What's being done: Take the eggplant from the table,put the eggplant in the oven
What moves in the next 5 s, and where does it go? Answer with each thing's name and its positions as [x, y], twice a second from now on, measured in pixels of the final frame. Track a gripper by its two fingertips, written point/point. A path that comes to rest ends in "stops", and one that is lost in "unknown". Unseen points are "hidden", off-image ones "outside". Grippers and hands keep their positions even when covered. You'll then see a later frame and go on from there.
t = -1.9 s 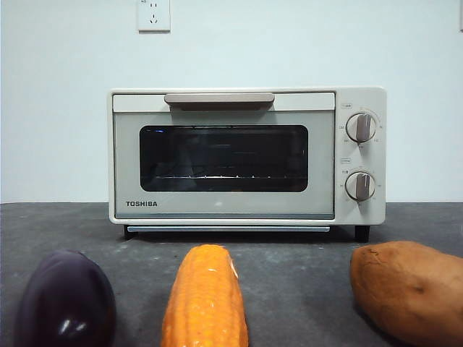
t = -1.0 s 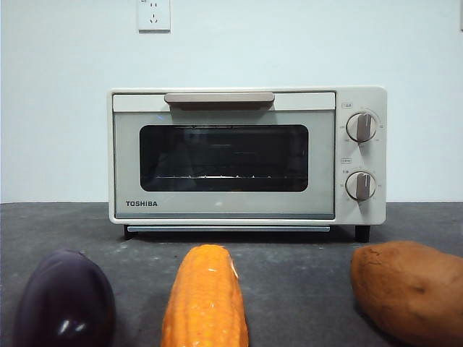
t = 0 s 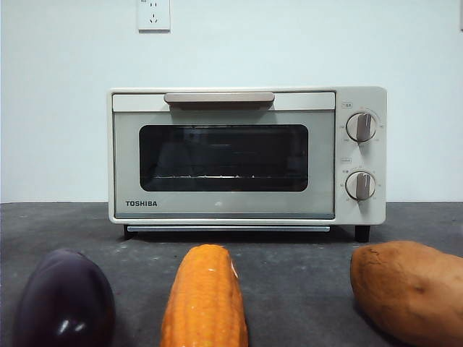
purple eggplant: [66, 304] [66, 304] [66, 304] [66, 304] [65, 304] [152, 49] hidden hidden hidden hidden hidden
oven door with glass window: [224, 155] [224, 155] [224, 155] [224, 155] [224, 155] [224, 155] [224, 155] [224, 155] [223, 155] [220, 181] [219, 217]
left gripper: outside [15, 49]/[20, 43] [20, 54]/[25, 48] [20, 55]/[25, 49] [20, 55]/[25, 49] [24, 49]/[29, 43] [134, 43]/[139, 38] [211, 86]/[215, 82] [217, 95]/[223, 91] [203, 131]/[211, 126] [179, 114]/[188, 110]
right gripper: outside [411, 1]/[407, 46] [166, 47]/[227, 100] [4, 256]/[98, 253] [4, 300]/[80, 271] [83, 42]/[141, 40] outside outside outside outside outside

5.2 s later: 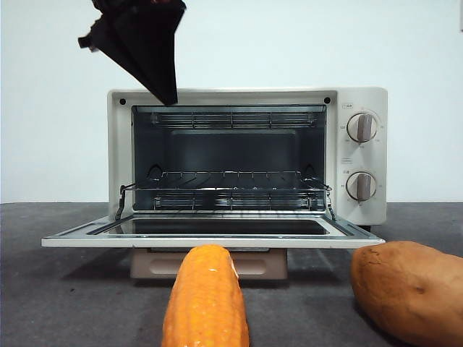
purple eggplant: hidden hidden [277, 53] [230, 145] [236, 164] [236, 164] [236, 164] [236, 164] [236, 164] [236, 159] [234, 153]
oven door with glass window: [218, 233] [218, 233] [218, 233] [218, 233] [218, 233] [218, 233] [218, 233] [218, 233] [219, 232] [220, 214] [223, 179]
left gripper: [169, 106]/[177, 102] [98, 112]/[104, 108] [37, 146]/[44, 141] [20, 171]/[27, 164] [25, 170]/[32, 164] [31, 199]/[38, 193] [42, 251]/[50, 244] [54, 269]/[62, 260] [61, 262]/[69, 253] [73, 240]/[80, 231] [95, 187]/[99, 180]
right gripper: outside outside outside [216, 153]/[228, 140] [218, 177]/[235, 159] [201, 135]/[225, 113] [188, 80]/[213, 56] outside outside outside outside

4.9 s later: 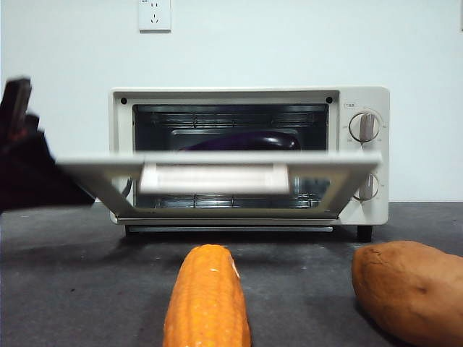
purple eggplant: [236, 152] [229, 158] [225, 160] stops
oven door with glass window: [222, 185] [226, 155] stops
left gripper: [90, 205]/[95, 199] [111, 114]/[114, 109] [105, 72]/[109, 67] [47, 57]/[51, 51] [0, 103]/[3, 98] outside outside outside outside outside outside
right gripper: outside outside [387, 12]/[379, 8] [419, 96]/[413, 90] [404, 145]/[399, 137] [403, 142]/[398, 135] [402, 140]/[397, 133] [402, 138]/[396, 131] outside outside outside

